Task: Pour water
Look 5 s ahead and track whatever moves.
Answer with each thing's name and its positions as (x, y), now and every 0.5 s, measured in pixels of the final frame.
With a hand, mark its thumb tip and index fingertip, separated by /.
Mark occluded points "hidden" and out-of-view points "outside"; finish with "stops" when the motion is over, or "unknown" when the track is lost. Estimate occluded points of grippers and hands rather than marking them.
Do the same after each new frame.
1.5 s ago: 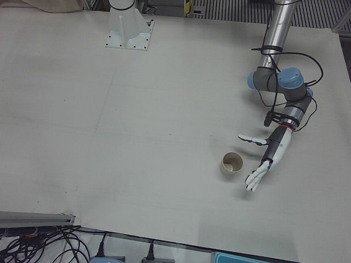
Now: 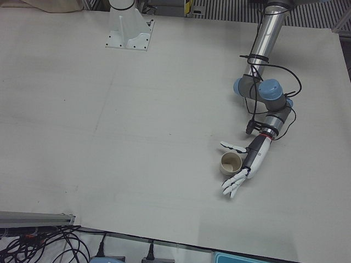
beige cup: (231, 163) (230, 163) (230, 163) (230, 163) (231, 163) (232, 162) (232, 154) (229, 146) (224, 139) (220, 131) (221, 131)
white five-fingered robot hand: (220, 142)/(223, 187) (219, 145)/(222, 180) (218, 147)/(221, 172) (218, 150)/(222, 170) (219, 153)/(222, 170) (220, 156)/(223, 169) (219, 148)/(223, 160) (216, 140)/(220, 152) (211, 131)/(215, 144) (207, 123)/(210, 136) (208, 124)/(211, 136)

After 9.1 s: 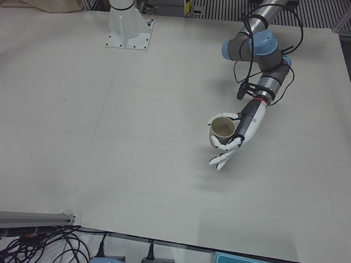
beige cup: (222, 131) (212, 130) (203, 129) (192, 128) (168, 124) (145, 119) (123, 114) (103, 109) (82, 107) (62, 105) (46, 102)
white five-fingered robot hand: (208, 124)/(212, 136) (200, 123)/(203, 135) (191, 122)/(193, 134) (180, 120)/(181, 132) (158, 116)/(157, 127) (135, 112)/(133, 122) (114, 108)/(110, 117) (96, 103)/(90, 112) (76, 101)/(70, 110) (56, 99)/(50, 108) (41, 96)/(33, 104)

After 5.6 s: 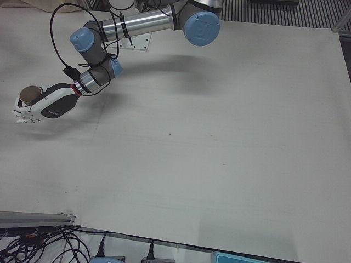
beige cup: (33, 98) (24, 94) (26, 94) (29, 95) (28, 92) (26, 87) (43, 90) (65, 95) (88, 108) (108, 119) (127, 126)
cream cup: hidden (1, 72) (1, 77) (3, 83) hidden hidden hidden hidden hidden hidden hidden
white five-fingered robot hand: (28, 92)/(18, 99) (19, 88)/(8, 95) (22, 88)/(10, 96) (25, 90)/(13, 97) (24, 86)/(12, 93) (21, 82)/(10, 88) (37, 84)/(27, 91) (57, 88)/(49, 96) (80, 101)/(72, 110) (99, 111)/(91, 121) (118, 118)/(111, 129)

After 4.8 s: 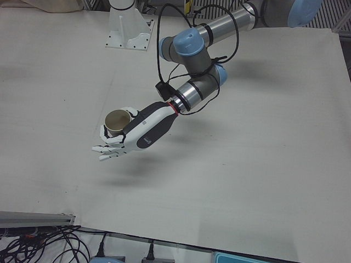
beige cup: (119, 123) (145, 132) (170, 141) (196, 149) (201, 152) (205, 153) (207, 154) stops
white five-fingered robot hand: (110, 115)/(102, 126) (136, 124)/(129, 135) (161, 133)/(157, 144) (187, 141)/(184, 153) (193, 143)/(190, 155) (197, 145)/(195, 157) (201, 140)/(195, 160) (204, 133)/(194, 166) (212, 129)/(205, 179) (224, 126)/(221, 187) (236, 125)/(235, 191)

